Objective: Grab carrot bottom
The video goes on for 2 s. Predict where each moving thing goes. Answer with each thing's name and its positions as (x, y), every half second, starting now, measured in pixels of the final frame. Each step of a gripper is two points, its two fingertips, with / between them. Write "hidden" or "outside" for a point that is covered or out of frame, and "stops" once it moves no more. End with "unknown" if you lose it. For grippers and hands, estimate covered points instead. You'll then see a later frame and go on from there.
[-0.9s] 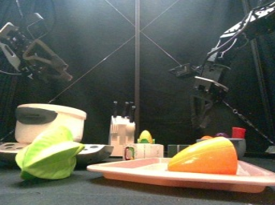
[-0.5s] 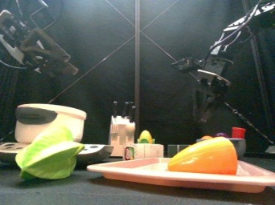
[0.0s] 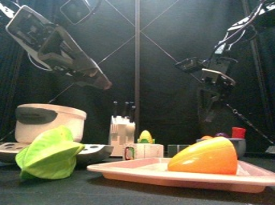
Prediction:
robot's left gripper: (113, 78)/(93, 61) (156, 85)/(136, 67) (188, 103)/(187, 83) (200, 132)/(199, 121) (206, 147)/(211, 143)
robot's right gripper: (198, 115)/(206, 116) (199, 116)/(207, 118) (200, 120)/(208, 121) (200, 123)/(208, 124) (200, 124)/(209, 125)

